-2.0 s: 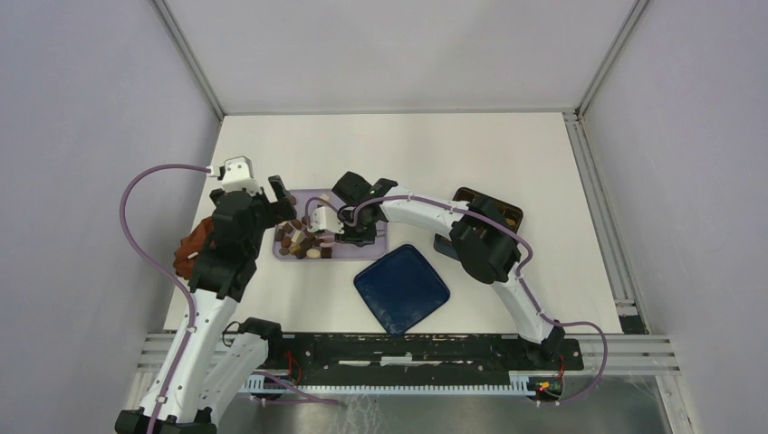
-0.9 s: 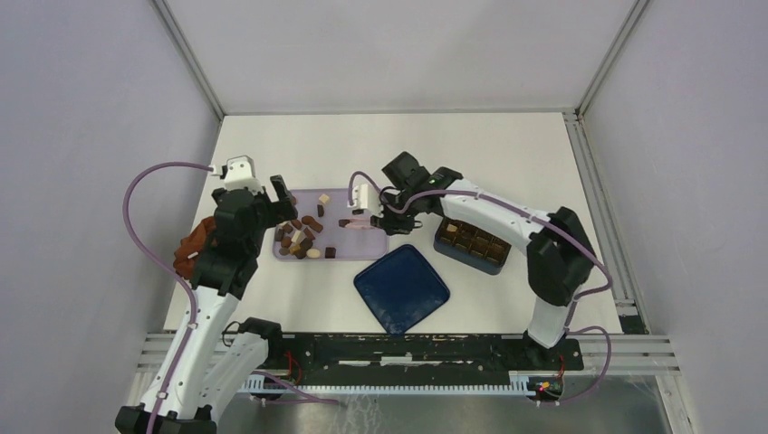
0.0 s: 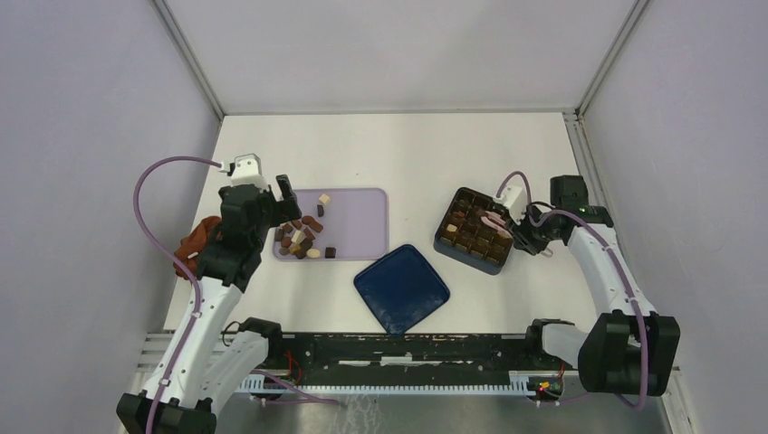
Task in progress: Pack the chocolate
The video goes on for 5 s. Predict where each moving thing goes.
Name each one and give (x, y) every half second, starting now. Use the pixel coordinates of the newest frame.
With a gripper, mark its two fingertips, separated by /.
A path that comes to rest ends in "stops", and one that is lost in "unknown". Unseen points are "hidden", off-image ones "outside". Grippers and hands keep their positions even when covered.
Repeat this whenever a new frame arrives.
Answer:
pink-tipped tongs: (517, 236) (522, 247) (519, 252) (510, 247) (472, 235) (419, 238) (367, 240) (358, 240) stops
dark chocolate piece: (484, 216) (488, 228) (486, 236) (485, 237) (485, 237) (485, 237) (485, 237) hidden hidden hidden hidden
robot's left gripper: (257, 203)/(293, 195) (257, 203)/(293, 195) (257, 203)/(293, 195) (257, 203)/(293, 195) (279, 207)/(312, 202) (288, 224)/(319, 216) (263, 207)/(298, 199) (247, 210)/(283, 199) stops
robot's right gripper: (514, 244)/(519, 238) (519, 260)/(523, 254) (517, 264)/(523, 254) (515, 254)/(518, 248) (466, 245)/(468, 238) (412, 250)/(411, 241) (377, 243)/(376, 235) (377, 247)/(376, 237) (376, 250)/(374, 239) (370, 251)/(368, 240) (365, 252)/(363, 240)

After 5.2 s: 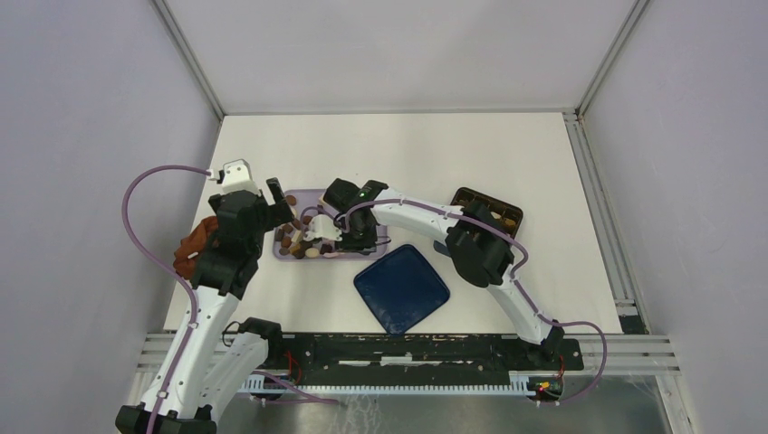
pink-tipped tongs: (356, 247) (356, 247) (356, 246) (360, 237) (387, 227) (430, 220) (474, 213) (511, 219) (522, 224) stops
dark square chocolate: (326, 248) (326, 247) (327, 246) (330, 236) (356, 221) (398, 207) (441, 192) (482, 195) (492, 201) stops
robot's left gripper: (246, 209)/(282, 198) (246, 209)/(282, 198) (246, 209)/(282, 198) (246, 209)/(282, 198) (249, 207)/(285, 197) (269, 200)/(304, 198) (316, 210)/(339, 208) (406, 222)/(423, 223) (440, 213)/(449, 215) (448, 218)/(449, 218) (436, 214)/(436, 214)
robot's right gripper: (365, 253)/(364, 241) (363, 252)/(362, 240) (363, 252)/(362, 242) (367, 243)/(366, 233) (375, 240)/(374, 230) (410, 230)/(411, 220) (471, 224)/(475, 215) (508, 230)/(513, 222) (519, 235)/(524, 228) stops

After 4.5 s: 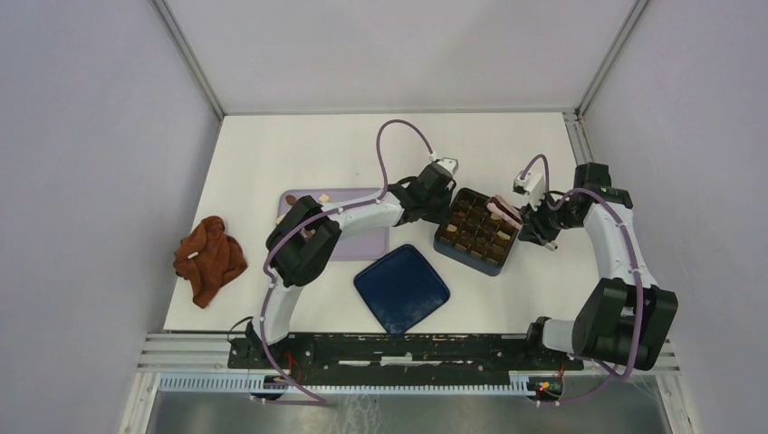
dark compartmented chocolate box: (478, 230) (464, 227) (459, 203) (463, 212) stops
pink-tipped tongs: (522, 224) (521, 227) (521, 223) (523, 226) (522, 231) (519, 234) (516, 234) (515, 234) (514, 234) (512, 235) (493, 223)
dark chocolate piece: (485, 237) (472, 234) (466, 212) (470, 220) stops
dark square chocolate: (491, 201) (490, 204) (490, 200) (492, 205) (491, 211) (488, 215) (484, 216) stops
robot's left gripper: (448, 218)/(449, 218) (434, 212)/(434, 212) (425, 190)/(425, 190) (431, 195)/(431, 195) (427, 205)/(427, 205) (417, 202)/(435, 205) (392, 194)/(416, 197) (367, 206)/(392, 208) (355, 215)/(380, 217) (348, 215)/(374, 218) (333, 208)/(363, 208)
robot's right gripper: (519, 236)/(524, 228) (518, 238)/(522, 230) (517, 235)/(521, 227) (520, 239)/(524, 231) (522, 245)/(526, 237) (517, 245)/(522, 237) (514, 245)/(519, 237) (515, 244)/(520, 236) (514, 246)/(519, 237) (512, 247)/(517, 237) (497, 237)/(502, 228)

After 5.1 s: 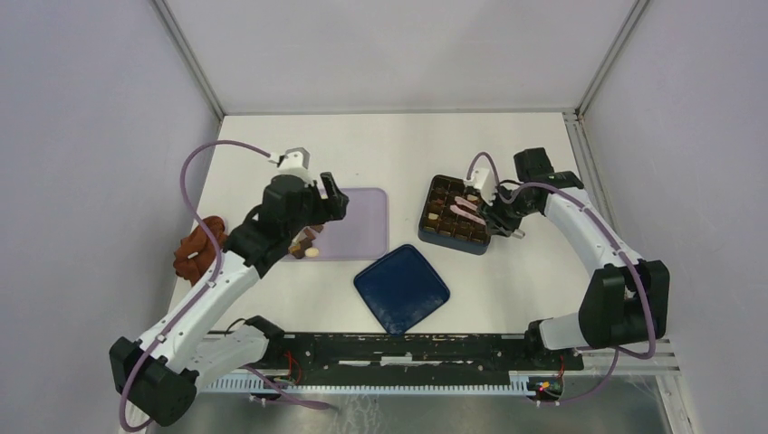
pink-tipped tongs: (487, 219) (397, 212) (354, 216) (349, 224) (347, 225) (347, 225) (346, 227) (346, 227) (358, 233) (367, 227) (387, 224)
brown rectangular chocolate: (317, 227) (317, 227) (317, 227) (317, 227) (317, 227) (317, 227) (317, 227) (319, 223) (326, 230) (330, 221) (351, 215)
robot's left gripper: (320, 202)/(349, 199) (269, 191)/(307, 187) (246, 204)/(285, 195) (235, 206)/(273, 194) stops
robot's right gripper: (486, 232)/(490, 222) (400, 223)/(400, 212) (361, 227)/(361, 216) (360, 236)/(360, 225) (357, 237)/(358, 225) (357, 235)/(358, 223) (355, 237)/(356, 224) (356, 234)/(357, 226) (369, 241)/(369, 234) (374, 234)/(375, 227) (395, 233)/(395, 225)

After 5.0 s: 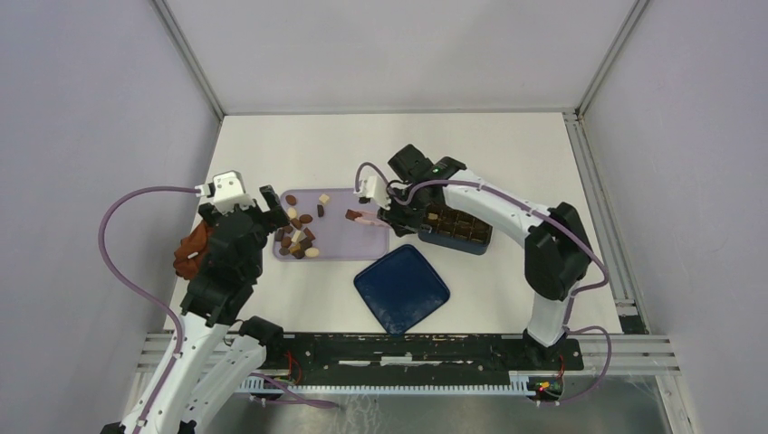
pink-tipped tongs: (389, 224) (456, 218) (465, 229) (469, 234) (468, 233) (464, 232) (448, 230) (432, 227) (387, 235) (369, 229) (427, 189)
brown rectangular chocolate: (353, 215) (418, 201) (428, 216) (432, 222) (431, 221) (431, 222) hidden hidden (431, 222) stops
robot's left gripper: (237, 206)/(275, 195) (238, 206)/(276, 195) (239, 206)/(277, 196) (240, 206)/(277, 196) (240, 206)/(277, 196) (240, 206)/(277, 196) (240, 206)/(277, 196) (239, 206)/(277, 196) (236, 207)/(274, 196) (237, 207)/(274, 196) (303, 200)/(331, 195)
robot's right gripper: (398, 232)/(399, 225) (459, 229)/(462, 221) (475, 244)/(477, 236) (473, 246)/(475, 239) (472, 245)/(474, 237) (470, 245)/(473, 235) (466, 236)/(469, 226) (443, 235)/(445, 225) (388, 245)/(387, 235) (366, 243)/(366, 233) (439, 195)/(443, 185)

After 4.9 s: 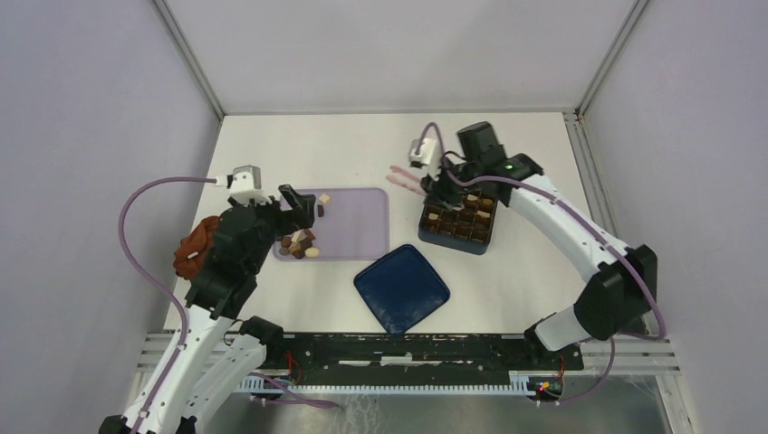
dark compartmented chocolate box: (458, 215) (458, 215) (458, 215) (458, 215) (458, 214) (453, 209) (448, 203) (445, 201) (454, 211) (458, 218) (458, 218)
pink-tipped tongs: (422, 191) (455, 180) (473, 175) (474, 175) (477, 174) (477, 174) (478, 175) (479, 175) (478, 175) (475, 176) (458, 186)
dark chocolate piece: (468, 219) (468, 219) (468, 219) (468, 219) (467, 219) (462, 215) (457, 212) (454, 210) (464, 218) (468, 223) (468, 223)
dark square chocolate: (481, 217) (481, 217) (481, 217) (481, 217) (480, 216) (476, 213) (471, 210) (468, 209) (477, 216) (481, 221) (481, 221)
brown rectangular chocolate: (431, 222) (431, 222) (431, 222) (431, 222) (430, 221) (424, 216) (419, 211) (416, 209) (426, 219) (430, 225) (430, 225)
robot's left gripper: (282, 201)/(314, 196) (377, 210)/(403, 209) (410, 199)/(426, 200) (419, 201)/(430, 202) (427, 207)/(428, 207) (422, 203)/(422, 203) (415, 192)/(415, 192) (412, 188)/(412, 188) (421, 203)/(421, 203) (423, 202)/(431, 202) (386, 175)/(413, 178)
robot's right gripper: (423, 203)/(426, 192) (458, 193)/(462, 184) (470, 187)/(475, 179) (471, 188)/(477, 180) (474, 187)/(480, 179) (476, 187)/(482, 178) (478, 185)/(484, 176) (473, 190)/(478, 181) (474, 191)/(478, 181) (473, 191)/(478, 183) (477, 187)/(482, 177)

